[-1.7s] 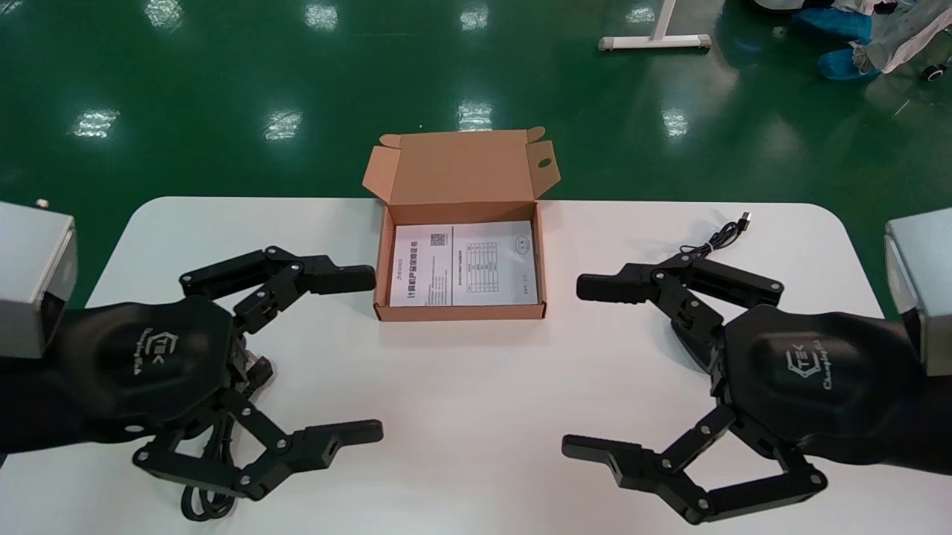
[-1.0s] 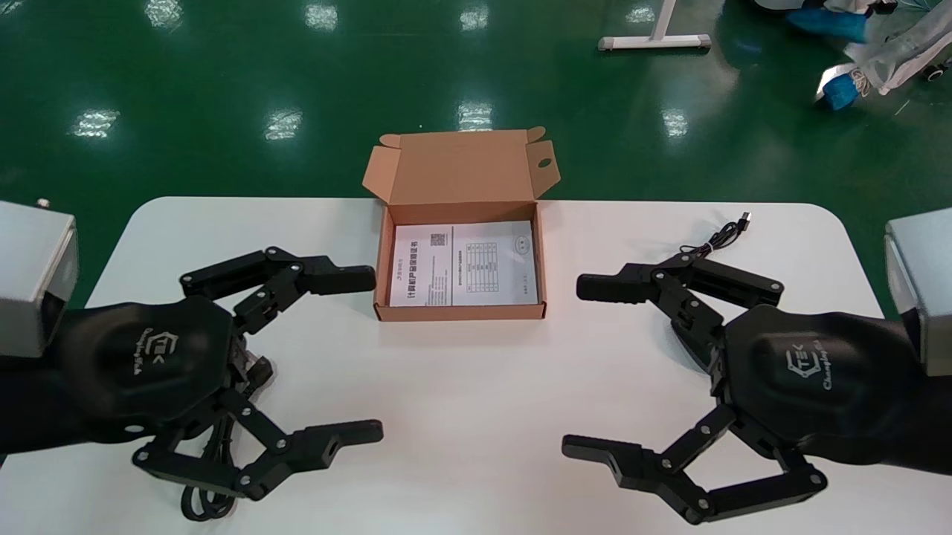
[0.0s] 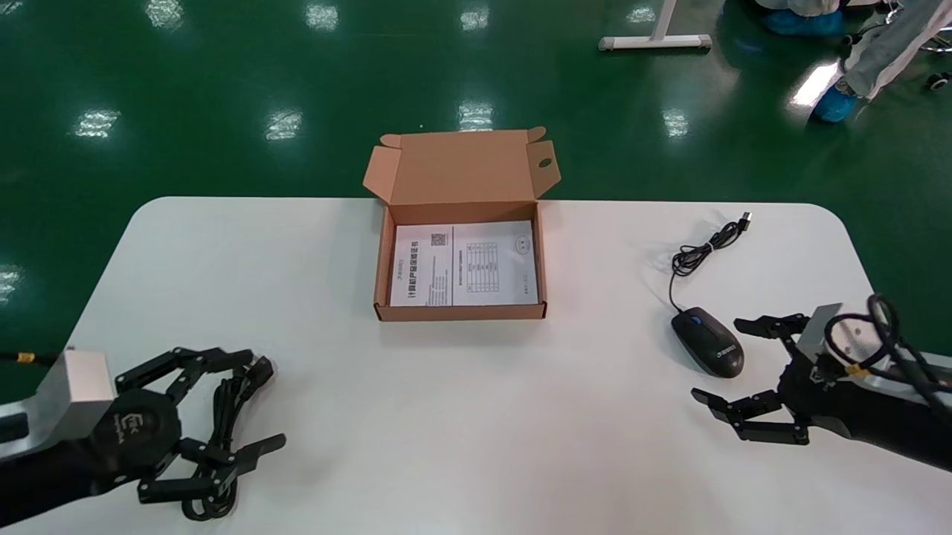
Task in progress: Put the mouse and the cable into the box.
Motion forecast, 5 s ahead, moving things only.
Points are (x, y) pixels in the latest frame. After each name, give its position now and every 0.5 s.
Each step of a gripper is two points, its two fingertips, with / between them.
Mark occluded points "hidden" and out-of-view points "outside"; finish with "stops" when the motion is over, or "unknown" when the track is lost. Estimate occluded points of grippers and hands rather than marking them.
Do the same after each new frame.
black wired mouse: (708, 336) (708, 336) (708, 336) (707, 336) (705, 332) (709, 327) (715, 322) (720, 317) (720, 317) (720, 312) (724, 284)
black bundled power cable: (225, 432) (225, 432) (225, 432) (225, 432) (225, 432) (225, 432) (225, 432) (225, 432) (225, 432) (225, 432) (219, 409)
robot's left gripper: (281, 437)/(258, 366) (250, 469)/(219, 407) (229, 483)/(193, 428) (228, 491)/(191, 439) (220, 504)/(181, 453) (220, 510)/(180, 460) (218, 510)/(177, 462) (217, 508)/(176, 461) (217, 508)/(176, 461) (218, 503)/(182, 462) (215, 491)/(194, 467)
robot's right gripper: (691, 379)/(724, 325) (705, 378)/(741, 331) (701, 367)/(739, 324) (700, 366)/(739, 326) (695, 357)/(735, 318) (683, 340)/(722, 303) (692, 333)/(734, 297) (703, 330)/(746, 297) (701, 330)/(742, 298) (703, 323)/(731, 302) (704, 321)/(726, 303)

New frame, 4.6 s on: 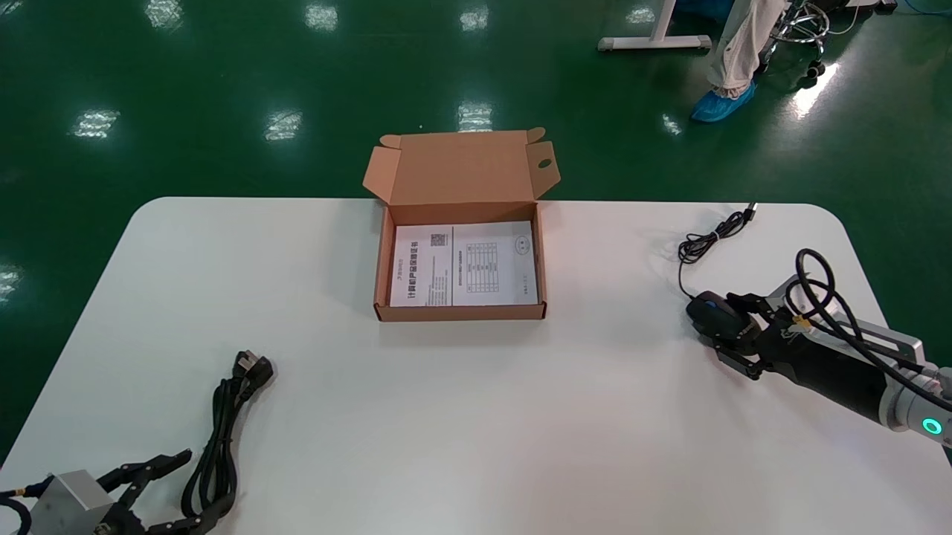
black wired mouse: (720, 311) (725, 277) (731, 244) (735, 192) (718, 76) (612, 14) (529, 124) (494, 199) (487, 227) (485, 248) (485, 260)
black bundled power cable: (225, 432) (218, 403) (211, 373) (205, 324) (209, 213) (231, 163) (250, 156) (256, 162) (259, 164) stops
robot's left gripper: (218, 502)/(184, 463) (214, 488)/(197, 469) (198, 459)/(192, 453) (177, 362)/(172, 359) (179, 264)/(173, 260) (201, 210)/(194, 207) (225, 193)/(218, 190) (227, 198)/(221, 195) (229, 204)/(223, 201) (233, 205)/(227, 201) (238, 205)/(232, 201)
robot's right gripper: (703, 322)/(729, 302) (703, 320)/(726, 303) (706, 289)/(730, 271) (726, 202)/(755, 185) (719, 89)/(754, 69) (619, 15)/outside (522, 109)/(550, 78) (487, 198)/(510, 171) (467, 253)/(487, 228) (470, 266)/(488, 242) (478, 266)/(497, 242)

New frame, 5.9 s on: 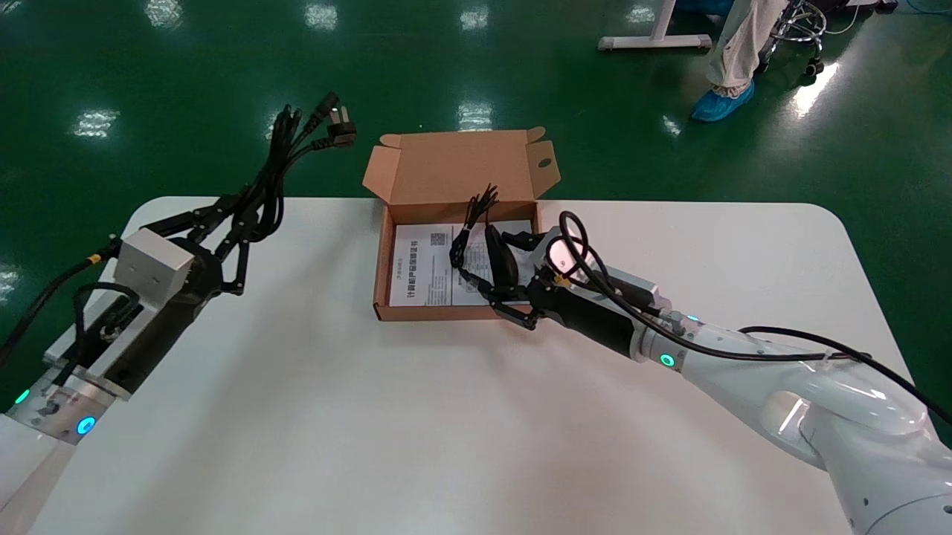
black bundled power cable: (289, 163) (364, 188) (439, 213) (454, 239) (455, 265) stops
robot's left gripper: (267, 194)/(261, 190) (344, 189)/(339, 184) (414, 229)/(410, 224) (428, 254)/(425, 249) (428, 244)/(420, 233) (410, 200)/(382, 175) (390, 180)/(343, 131) (381, 200)/(334, 125) (379, 299)/(353, 198) (367, 431)/(365, 305) (366, 442)/(366, 315)
robot's right gripper: (485, 262)/(506, 237) (559, 201)/(595, 166) (613, 186)/(661, 147) (618, 187)/(667, 148) (629, 168)/(682, 132) (683, 104)/(746, 88) (692, 59)/(757, 40) (658, 62)/(719, 22) (605, 175)/(648, 104) (585, 385)/(598, 270) (588, 435)/(594, 309)

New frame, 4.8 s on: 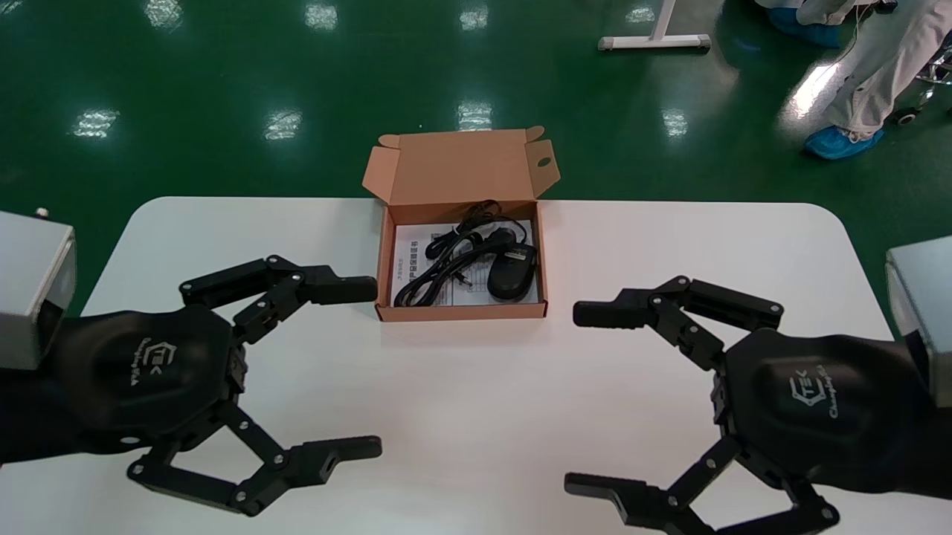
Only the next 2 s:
robot's right gripper: (588, 443)/(593, 315) (587, 421)/(595, 298) (586, 412)/(596, 291) stops

